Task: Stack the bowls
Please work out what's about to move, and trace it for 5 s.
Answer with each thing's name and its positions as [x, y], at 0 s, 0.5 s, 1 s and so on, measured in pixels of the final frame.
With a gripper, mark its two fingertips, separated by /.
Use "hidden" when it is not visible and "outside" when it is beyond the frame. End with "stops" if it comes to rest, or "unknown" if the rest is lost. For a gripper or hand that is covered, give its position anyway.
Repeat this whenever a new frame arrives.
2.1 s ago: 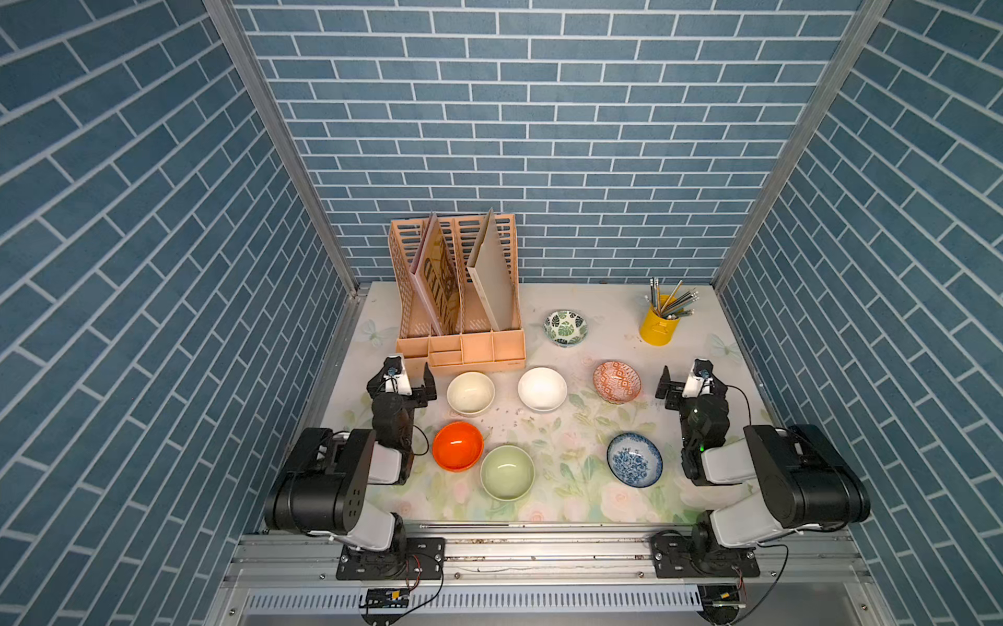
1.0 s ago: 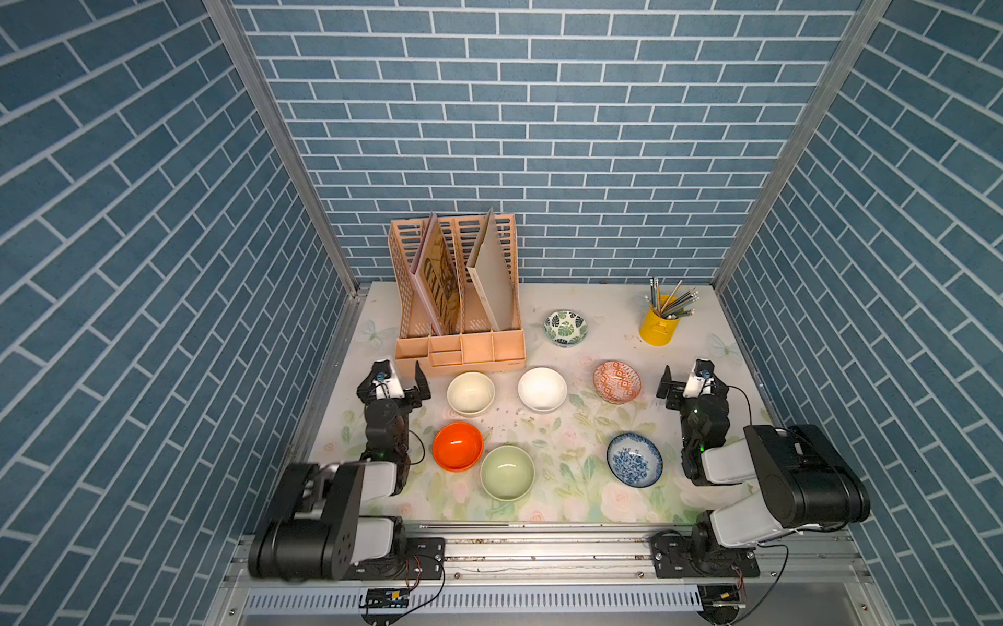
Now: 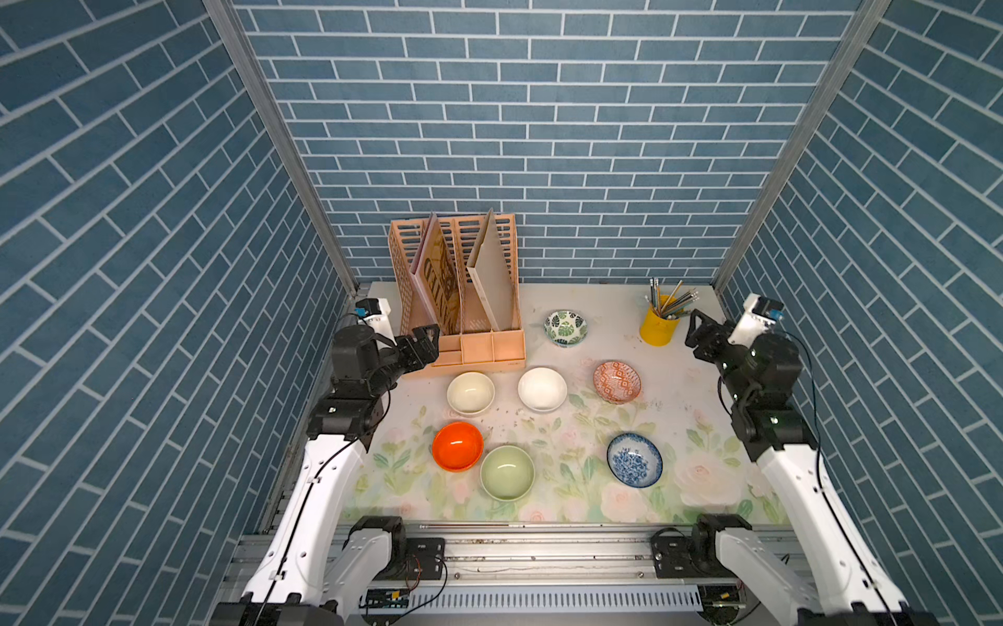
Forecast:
blue floral bowl: [635, 460] [635, 460] [635, 460] [635, 460] [635, 460] [635, 460] [635, 460] [635, 460] [627, 450] [619, 440] [616, 420]
robot's left gripper: [406, 337]/[437, 327] [396, 372]/[430, 364] [394, 373]/[428, 364] [394, 373]/[428, 364] [399, 373]/[432, 365] [403, 373]/[436, 366] stops
robot's right gripper: [694, 312]/[725, 322] [657, 343]/[683, 352] [635, 375]/[659, 381] [633, 405]/[656, 409] [636, 421]/[656, 424] [637, 424]/[654, 425] [633, 434]/[648, 435] [636, 439]/[652, 437] [637, 441]/[652, 440] [640, 439]/[643, 439] [635, 436]/[638, 436]

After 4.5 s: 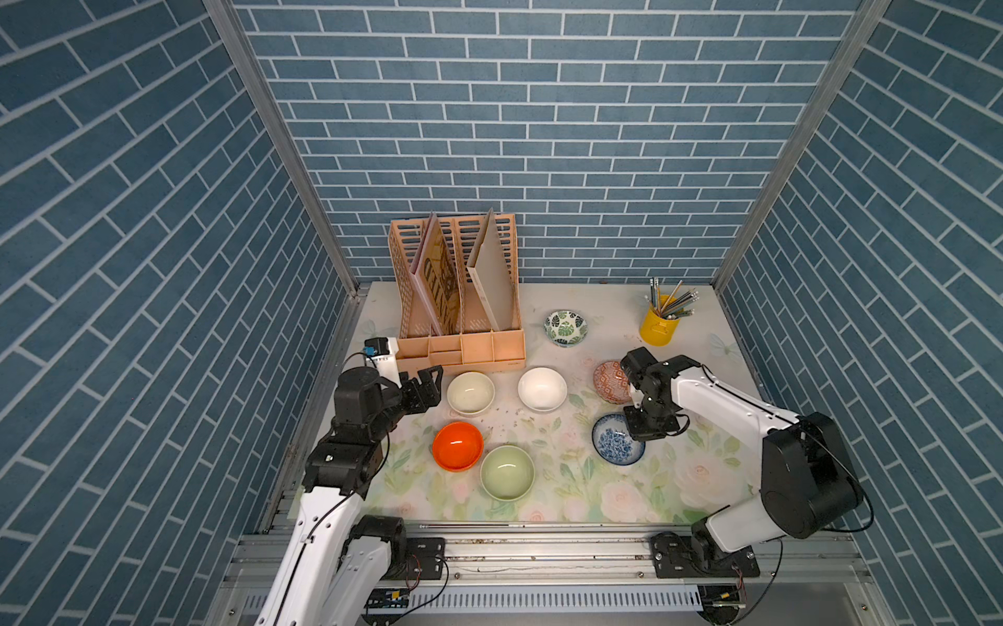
blue floral bowl: [619, 440] [616, 420] [613, 400] [612, 382] stops
robot's right gripper: [640, 439]/[643, 439] [635, 436]/[638, 436] [623, 420]/[625, 419] [636, 383]/[638, 384] [640, 376]/[642, 377] [639, 377]/[641, 377] [638, 379]/[640, 379] [638, 382]/[640, 383] [639, 384]/[641, 385] [637, 384]/[642, 386] [633, 372]/[647, 378]

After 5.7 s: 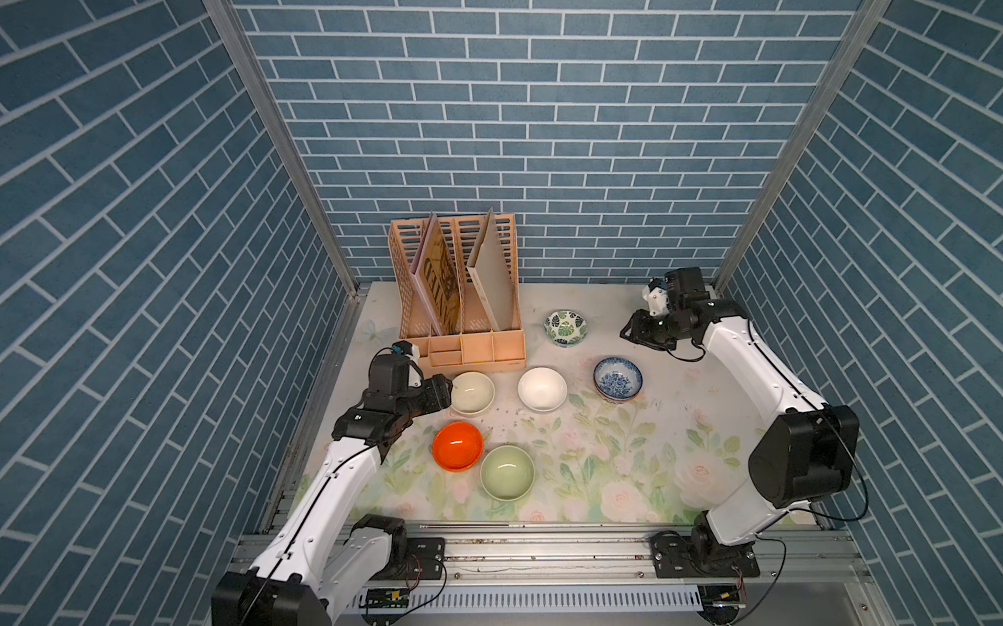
cream bowl: [470, 393] [470, 393] [470, 393] [470, 393] [469, 394] [469, 394] [469, 394] [476, 385] [494, 375] [514, 376] [534, 378]
robot's left gripper: [425, 391]/[452, 384] [434, 406]/[454, 400] [437, 401]/[456, 395] [440, 400]/[456, 395] [447, 399]/[452, 397] [444, 393]/[450, 391] [444, 400]/[449, 399] [448, 393]/[451, 393] [483, 367]/[486, 366] [516, 369]/[519, 368] [518, 373]/[521, 373]
robot's right gripper: [622, 334]/[635, 338] [637, 368]/[651, 371] [641, 362]/[654, 363] [641, 359]/[654, 361] [640, 360]/[653, 362] stops

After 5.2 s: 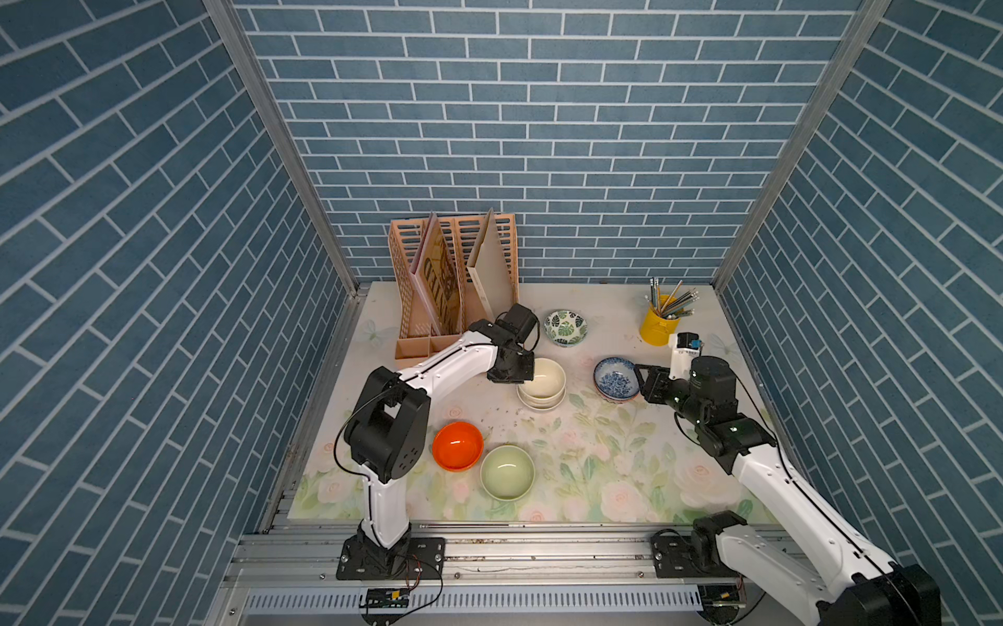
robot's left gripper: [519, 377]/[522, 377] [519, 381]/[522, 381] [520, 381]/[523, 381] [519, 381]/[522, 381] [519, 382]/[522, 382] [516, 378]/[529, 379] [515, 366]/[528, 366] [475, 402]/[488, 401] [464, 401]/[477, 400] stops
robot's right gripper: [636, 367]/[649, 369] [636, 367]/[649, 369] [636, 367]/[649, 369] [636, 367]/[649, 370] [636, 367]/[649, 370] [635, 367]/[649, 370] [635, 368]/[648, 370] [620, 360]/[633, 362] [592, 321]/[605, 324] [582, 330]/[594, 332] [580, 330]/[586, 332]

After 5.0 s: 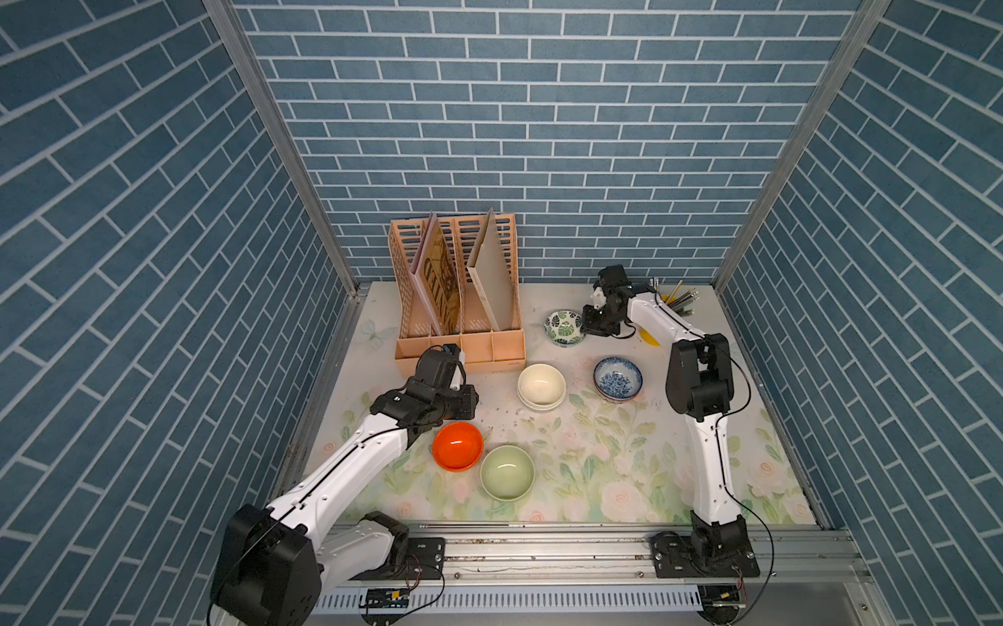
green leaf-patterned bowl: [566, 327] [564, 327] [564, 329] [580, 326] [603, 351] [617, 366] stops
robot's right gripper: [580, 330]/[586, 332] [580, 329]/[582, 330] [581, 330]/[583, 330] [600, 326]/[601, 327] [636, 365]/[638, 366] [639, 368]/[641, 369] [639, 374]/[640, 375] stops

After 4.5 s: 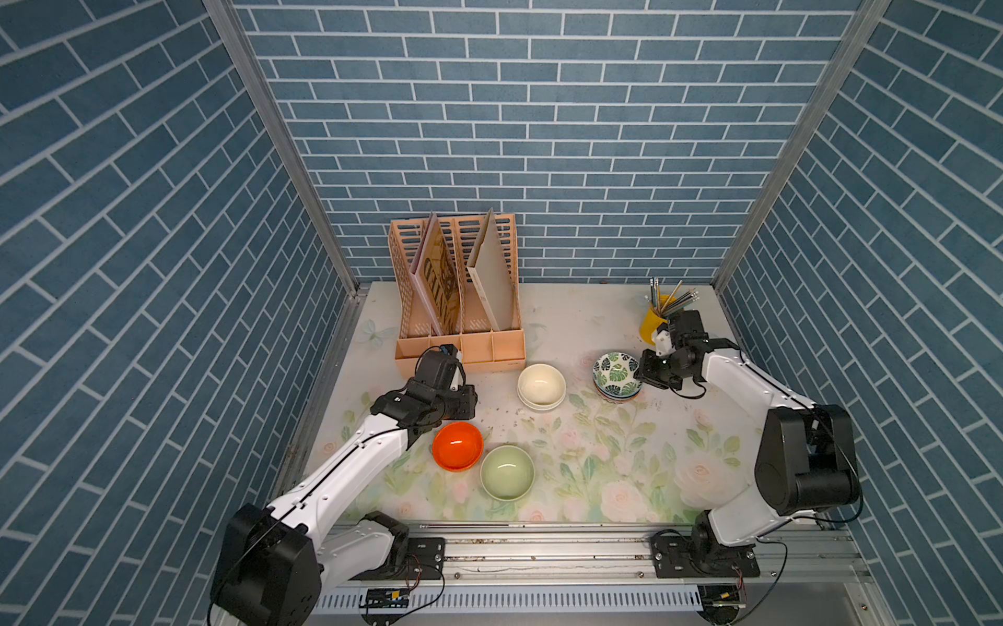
robot's left gripper: [456, 398]/[476, 398] [456, 398]/[476, 398] [455, 398]/[476, 398] [455, 398]/[477, 398] [455, 398]/[477, 398] [455, 398]/[477, 398] [464, 404]/[483, 404] [496, 423]/[513, 427] [506, 436]/[522, 445] stops

